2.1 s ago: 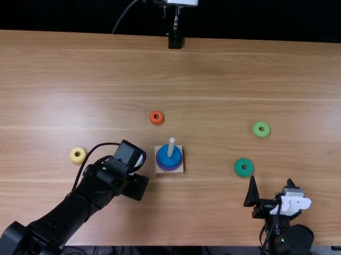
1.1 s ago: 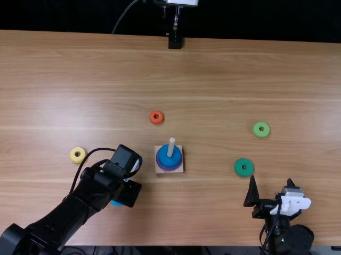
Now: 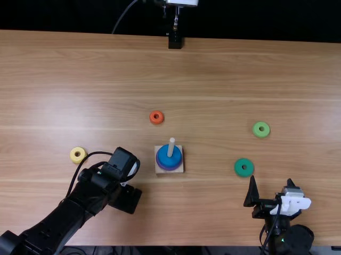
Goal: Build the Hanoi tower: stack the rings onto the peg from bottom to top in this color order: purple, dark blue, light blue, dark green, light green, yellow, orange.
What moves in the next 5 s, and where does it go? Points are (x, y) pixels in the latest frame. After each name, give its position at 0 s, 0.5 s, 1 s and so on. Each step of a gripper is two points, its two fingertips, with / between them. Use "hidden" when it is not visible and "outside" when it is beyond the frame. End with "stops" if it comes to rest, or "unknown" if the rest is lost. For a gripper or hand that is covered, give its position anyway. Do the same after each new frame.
light blue ring: hidden hidden hidden (122, 182) (127, 162) (135, 142) hidden hidden hidden hidden hidden
robot's left gripper: (103, 190)/(132, 201) (105, 195)/(126, 203) (105, 197)/(124, 204) (108, 184)/(129, 192) (112, 162)/(135, 171) (121, 143)/(144, 152) (142, 138)/(164, 149) (154, 138)/(176, 149) (158, 137)/(180, 148) stops

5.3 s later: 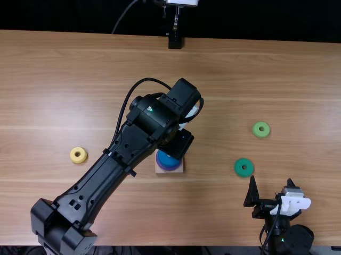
robot's left gripper: (160, 137)/(181, 149) (157, 143)/(177, 154) (155, 143)/(181, 157) (154, 116)/(186, 130) (81, 96)/(121, 104) (53, 157)/(91, 160) (58, 175)/(93, 177) (58, 177)/(93, 178) (60, 178)/(95, 181) stops

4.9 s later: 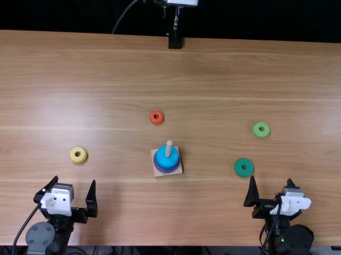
robot's right gripper: (252, 176)/(287, 179) (252, 176)/(287, 179) (254, 173)/(290, 175) (287, 151)/(333, 154) (261, 141)/(297, 147) (236, 147)/(267, 154) (231, 157)/(261, 162) (229, 165)/(259, 170) (229, 168)/(259, 172) (235, 167)/(258, 169) (228, 164)/(247, 164)

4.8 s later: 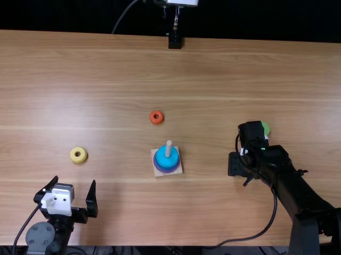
robot's right gripper: (232, 165)/(251, 166) (216, 146)/(237, 145) (194, 141)/(217, 136) (166, 140)/(189, 132) (163, 143)/(185, 134) (159, 146)/(180, 137) (157, 147)/(178, 138) (154, 149)/(179, 138) (149, 146)/(180, 133) (171, 116)/(206, 109) (226, 118)/(261, 121)

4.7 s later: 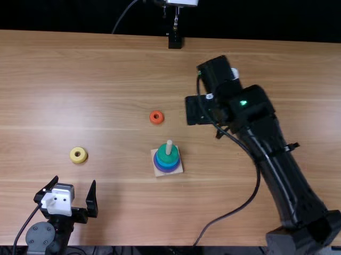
light green ring: hidden hidden (261, 130) (261, 130) (260, 130) (260, 130) (261, 130) (261, 130) (262, 131) (249, 135) (236, 139)
robot's right gripper: (192, 109)/(228, 106) (238, 119)/(272, 124) (248, 109)/(280, 115) (244, 125)/(274, 127) (248, 121)/(278, 124) (248, 121)/(277, 124) (248, 123)/(277, 127) (248, 126)/(276, 129) (252, 127)/(269, 129) (241, 131)/(259, 130) (204, 134)/(222, 128)

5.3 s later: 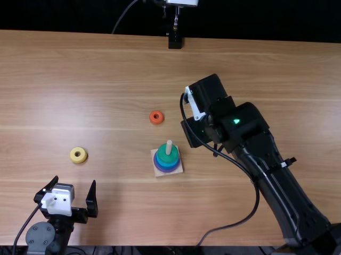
robot's right gripper: (185, 130)/(204, 121) (170, 139)/(188, 129) (163, 144)/(182, 133) (162, 143)/(180, 132) (160, 144)/(179, 133) (158, 147)/(175, 136) (156, 154)/(179, 140) (139, 131)/(168, 114) (231, 93)/(274, 91) (268, 147)/(308, 149) (257, 176)/(293, 178)

